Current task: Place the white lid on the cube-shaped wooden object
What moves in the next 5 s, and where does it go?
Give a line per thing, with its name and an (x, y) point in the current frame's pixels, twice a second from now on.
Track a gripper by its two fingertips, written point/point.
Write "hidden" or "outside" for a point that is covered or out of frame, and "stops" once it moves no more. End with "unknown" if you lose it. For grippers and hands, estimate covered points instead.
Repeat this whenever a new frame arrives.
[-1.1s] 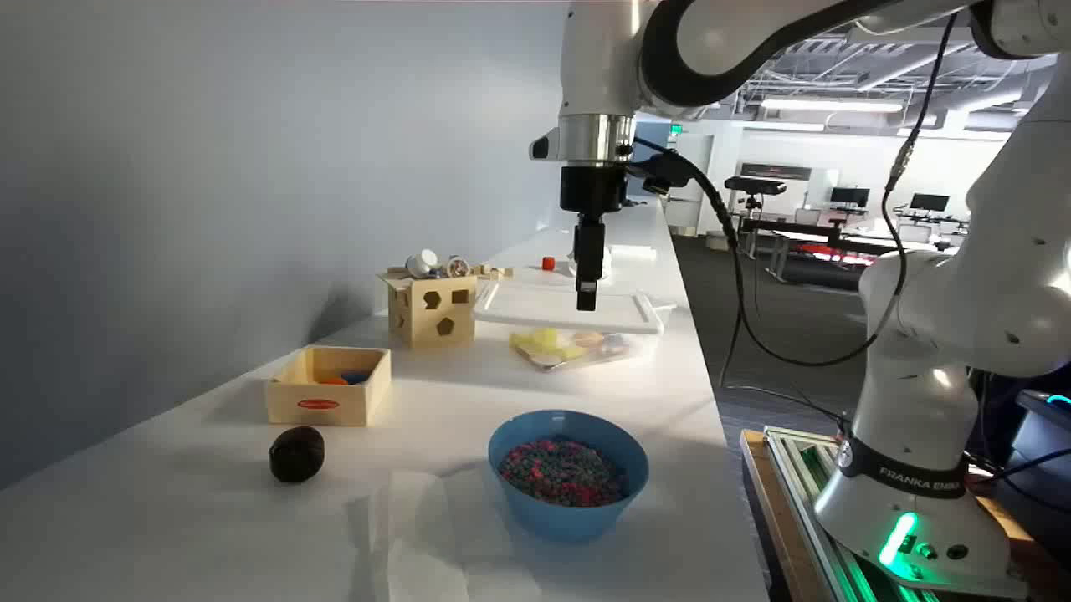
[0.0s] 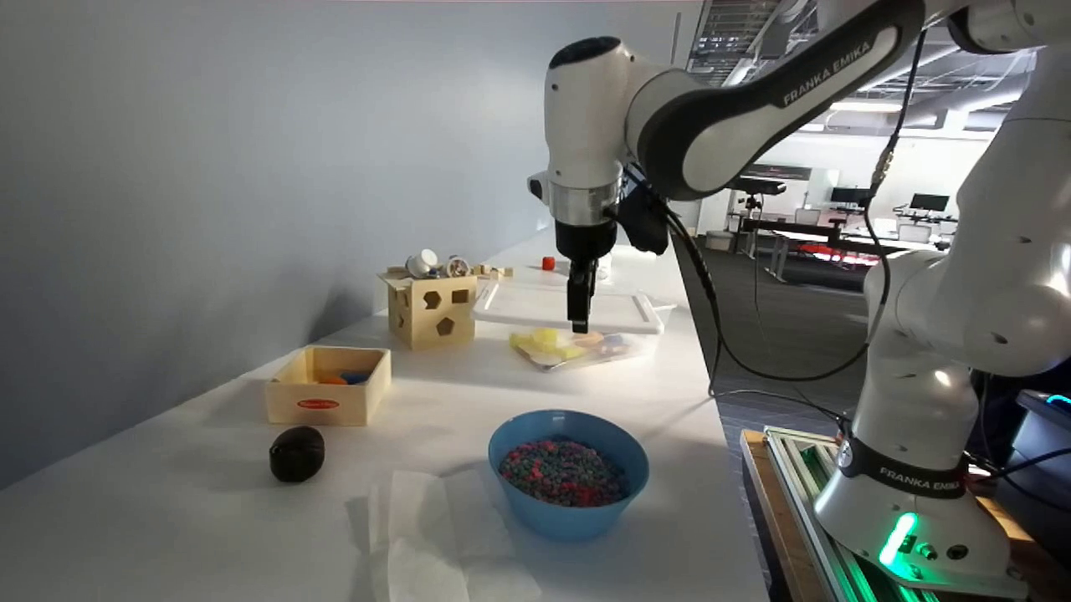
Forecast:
white plastic lid: (567, 308) (567, 308) (568, 306) (567, 282) (552, 241) (523, 212) (490, 187) (476, 211) (463, 226) (449, 241) (444, 247)
gripper: (586, 291)/(579, 328) (589, 288)/(581, 333) (595, 305)/(590, 342) (592, 295)/(590, 307) (581, 248)/(580, 252) (556, 206)/(556, 210) (516, 177)/(517, 181) (506, 204)/(507, 208) (488, 201)/(489, 206) (475, 230)/(475, 234) (477, 235)/(480, 249)

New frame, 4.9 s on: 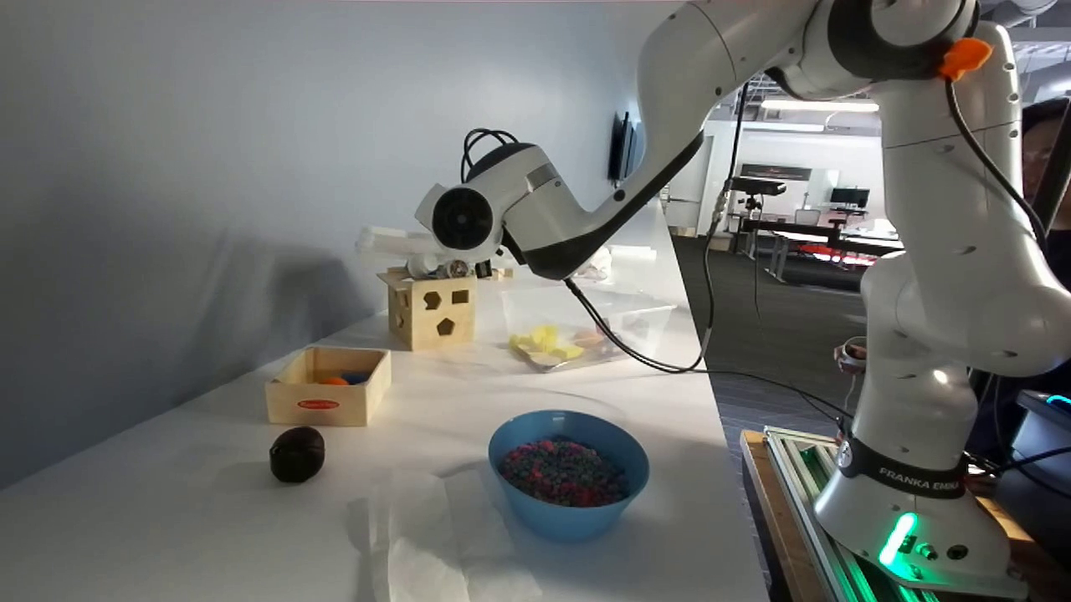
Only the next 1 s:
gripper: (478, 236)/(479, 247) (469, 223)/(475, 258) (416, 208)/(433, 256)

